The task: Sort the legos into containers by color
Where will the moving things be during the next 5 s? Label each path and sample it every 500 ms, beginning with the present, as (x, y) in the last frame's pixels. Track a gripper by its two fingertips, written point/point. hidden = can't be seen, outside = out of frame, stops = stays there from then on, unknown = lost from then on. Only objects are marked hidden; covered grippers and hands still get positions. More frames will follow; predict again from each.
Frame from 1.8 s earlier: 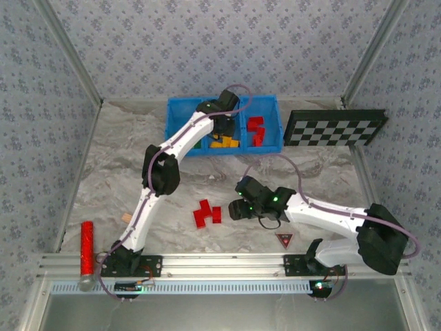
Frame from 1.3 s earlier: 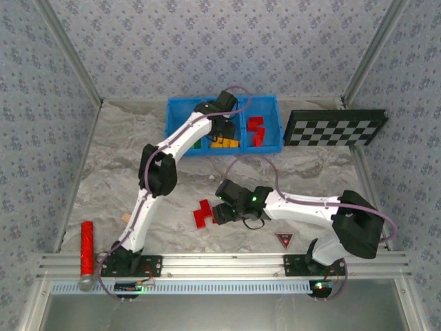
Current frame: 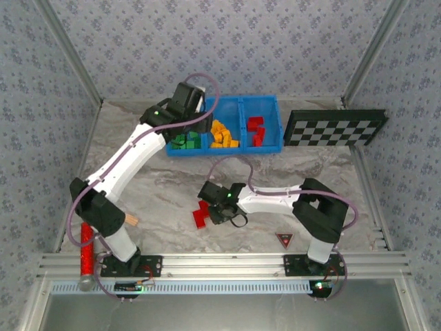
red lego brick: (205, 208) (205, 208) (205, 208) (205, 208) (205, 208) (205, 208) (205, 208) (205, 208) (218, 202) (248, 166) (260, 139)
robot's left gripper: (191, 117)/(206, 120) (165, 135)/(182, 137) (154, 143)/(171, 143) (154, 145)/(171, 146) (156, 147)/(173, 147) (149, 152)/(168, 152) (141, 157)/(161, 156) (135, 160)/(155, 158) stops
robot's right gripper: (217, 216)/(224, 213) (249, 175)/(255, 174) (264, 134)/(269, 134) (256, 134)/(266, 133) (250, 136)/(263, 134) (219, 187)/(233, 186) (200, 196)/(215, 194) (197, 202)/(210, 199) (207, 203)/(213, 201) (245, 159)/(251, 156) (261, 126)/(267, 124)

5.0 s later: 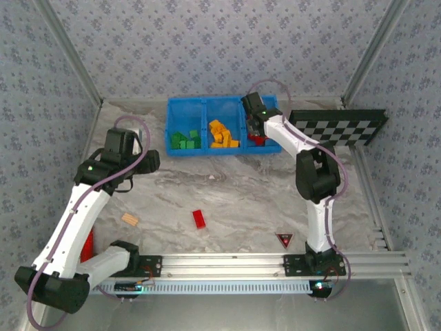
red lego brick: (198, 219) (198, 219) (198, 219) (198, 219) (198, 219) (202, 218) (223, 203) (252, 149) (263, 129) stops
robot's left gripper: (133, 160)/(154, 158) (133, 160)/(153, 158) (130, 160)/(152, 157) (126, 159)/(148, 156) (125, 164)/(148, 161) (124, 172)/(147, 170) (126, 172)/(148, 169) (129, 169)/(152, 166) (135, 166)/(156, 163) (137, 168)/(159, 165) (123, 162)/(150, 157)
robot's right gripper: (261, 126)/(267, 124) (263, 126)/(270, 124) (260, 124)/(271, 121) (228, 158)/(243, 154) (194, 210)/(210, 206) (194, 214)/(203, 211) (221, 197)/(228, 194) (261, 127)/(268, 126) (264, 119)/(270, 118) (260, 121)/(271, 119) (252, 113)/(275, 107)

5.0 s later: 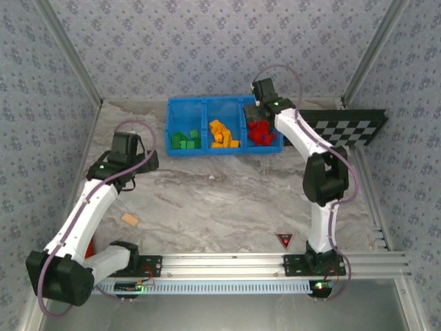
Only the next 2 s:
robot's left gripper: (124, 162)/(151, 158) (113, 174)/(138, 169) (119, 162)/(144, 161) (128, 159)/(151, 158) (124, 161)/(147, 159)
robot's right gripper: (252, 113)/(275, 107) (259, 133)/(285, 125) (284, 158)/(310, 157) (298, 165)/(324, 168) (294, 161)/(318, 162)

